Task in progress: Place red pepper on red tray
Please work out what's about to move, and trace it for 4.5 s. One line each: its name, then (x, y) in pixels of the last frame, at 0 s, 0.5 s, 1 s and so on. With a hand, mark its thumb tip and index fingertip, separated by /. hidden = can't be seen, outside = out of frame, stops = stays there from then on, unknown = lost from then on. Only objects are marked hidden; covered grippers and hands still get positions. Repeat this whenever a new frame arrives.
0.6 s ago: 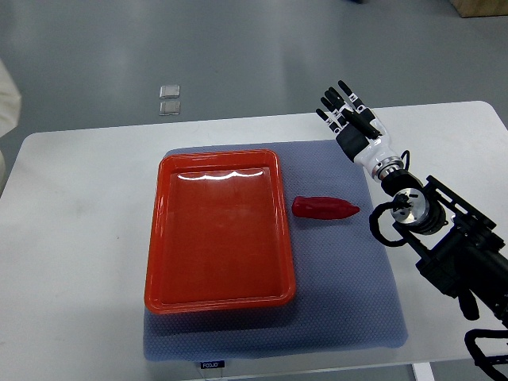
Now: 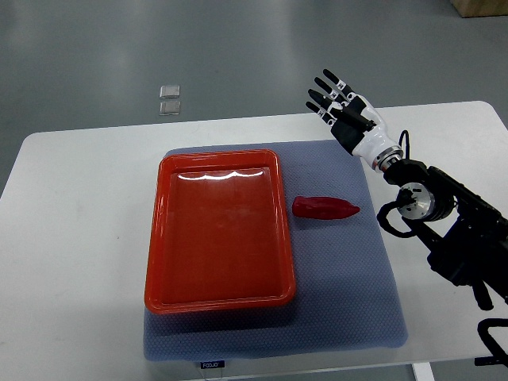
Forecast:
red pepper: (325, 208) (325, 208) (325, 208) (324, 210) (322, 204) (314, 164) (250, 178) (221, 203) (221, 214) (220, 216)
black and white robot hand: (333, 111)/(325, 71) (328, 159)/(311, 118) (322, 208)/(297, 165) (323, 225)/(299, 192) (326, 214)/(307, 195) (320, 175)/(301, 155) (256, 188)/(237, 169) (226, 213)/(208, 194) (226, 224)/(204, 198) (230, 145)/(224, 109)

